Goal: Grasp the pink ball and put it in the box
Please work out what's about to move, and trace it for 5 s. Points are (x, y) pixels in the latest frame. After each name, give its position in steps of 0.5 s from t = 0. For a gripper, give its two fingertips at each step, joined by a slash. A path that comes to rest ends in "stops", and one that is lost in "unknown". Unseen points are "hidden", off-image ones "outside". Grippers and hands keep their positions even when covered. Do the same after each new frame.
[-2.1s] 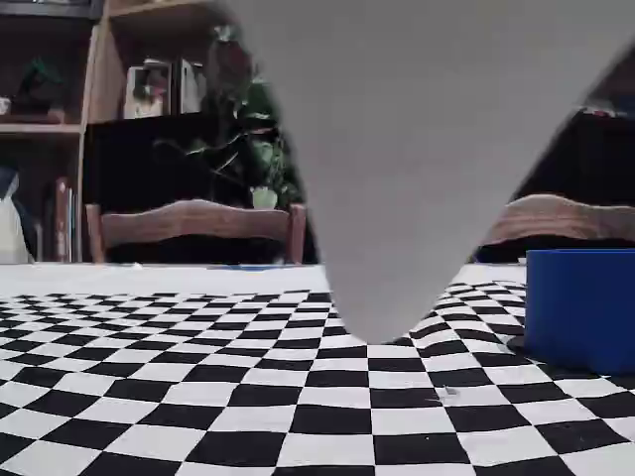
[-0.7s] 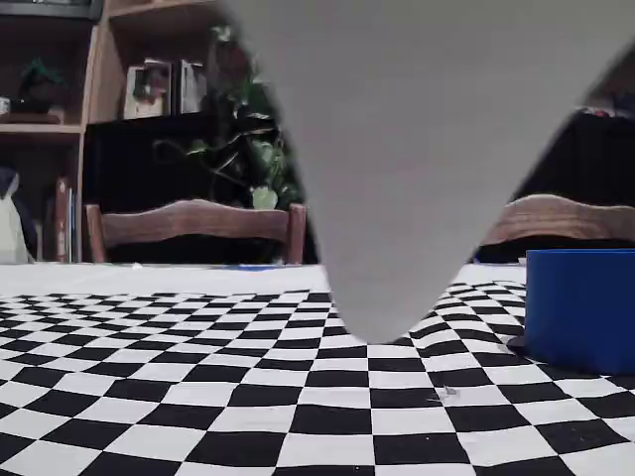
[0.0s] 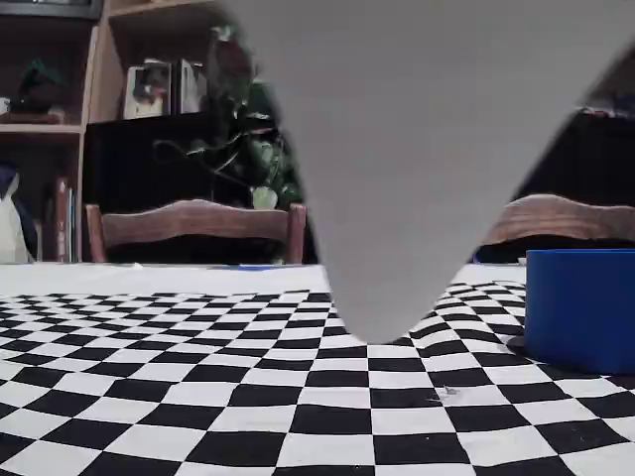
robot gripper: (369, 337)/(383, 339) (369, 337)/(383, 339) (369, 337)/(383, 339) (369, 337)/(383, 339) (364, 257)/(377, 259) (359, 177)/(371, 179) (356, 129)/(367, 131) outside outside outside outside

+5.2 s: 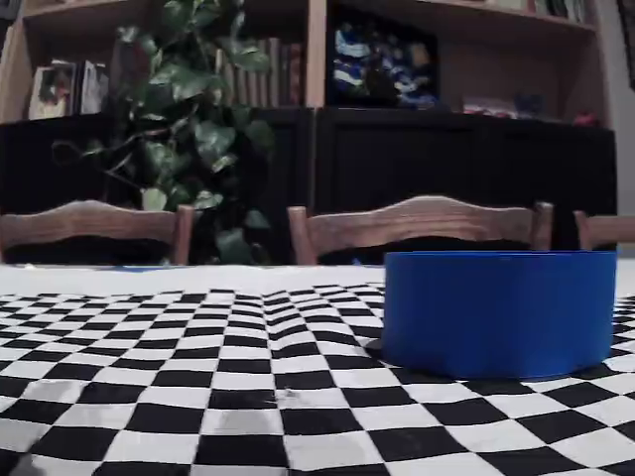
pink ball: hidden hidden hidden hidden (444, 309) (397, 309) (349, 310) (347, 310) (345, 310) (342, 310) (330, 310)
robot gripper: outside outside outside outside outside outside outside outside outside (179, 75)/(390, 77) (185, 96)/(388, 98)

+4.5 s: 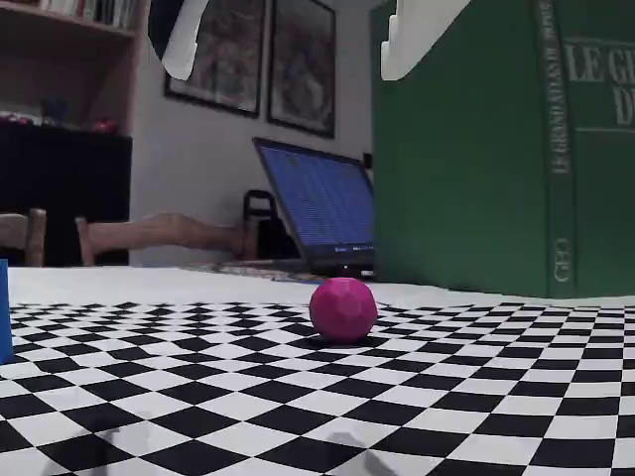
pink ball: (342, 310) (330, 310) (318, 310) (307, 310) (299, 310) stops
robot gripper: (179, 75)/(390, 77) (185, 96)/(388, 98) (192, 116)/(386, 119) (200, 136)/(384, 140) (209, 158)/(381, 162) (219, 184)/(378, 189) (227, 207)/(376, 212) (235, 228)/(373, 232) (241, 247)/(371, 251) (241, 260)/(370, 264) (241, 272)/(369, 276)

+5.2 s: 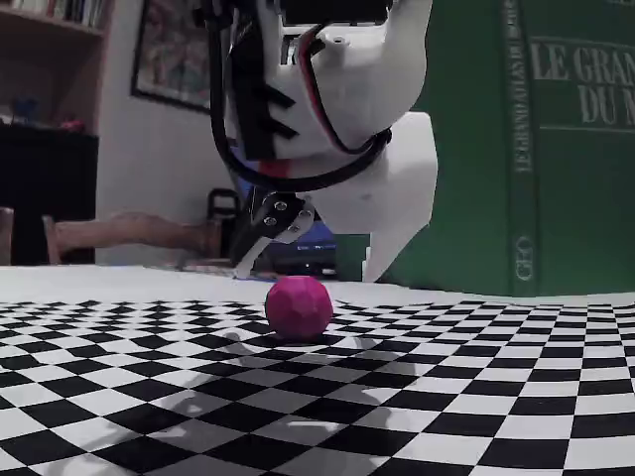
pink ball: (298, 309) (298, 309) (299, 309) (302, 308) (306, 307) (309, 307) (311, 307) (312, 307) (313, 307) (326, 304) (336, 288)
robot gripper: (241, 277)/(368, 281) (242, 300)/(369, 305) (244, 302)/(368, 307) (245, 305)/(368, 310) (247, 307)/(368, 312) (247, 320)/(368, 324) (247, 327)/(368, 331) (247, 327)/(368, 331) (247, 327)/(367, 331) (276, 326)/(368, 329) (298, 313)/(369, 315)

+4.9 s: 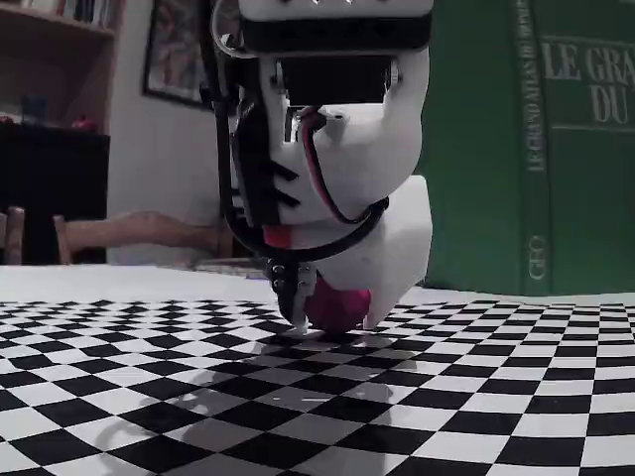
pink ball: (336, 301) (336, 235) (336, 169) (335, 109) (334, 59) (333, 27) (333, 23) (333, 12) (332, 0) (333, 3) (334, 45)
robot gripper: (299, 325)/(369, 327) (297, 263)/(369, 264) (296, 202)/(369, 201) (295, 145)/(369, 144) (292, 97)/(370, 96) (290, 68)/(371, 67) (288, 67)/(373, 65) (287, 52)/(374, 51) (286, 37)/(373, 36) (286, 52)/(375, 50) (286, 93)/(376, 91)

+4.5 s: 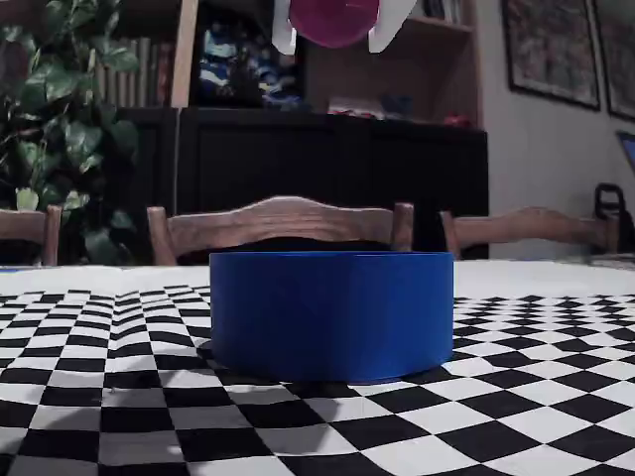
pink ball: (333, 3) (334, 45) (335, 88) (335, 121) (336, 140) (336, 160) (336, 175) (336, 183) (336, 191) (336, 199) (336, 199)
robot gripper: (286, 52)/(375, 50) (286, 93)/(376, 91) (287, 134)/(377, 132) (287, 166)/(377, 164) (288, 183)/(377, 182) (288, 200)/(376, 200) (289, 213)/(376, 214) (291, 221)/(375, 222) (292, 229)/(374, 230) (293, 238)/(375, 238) (293, 238)/(375, 238)

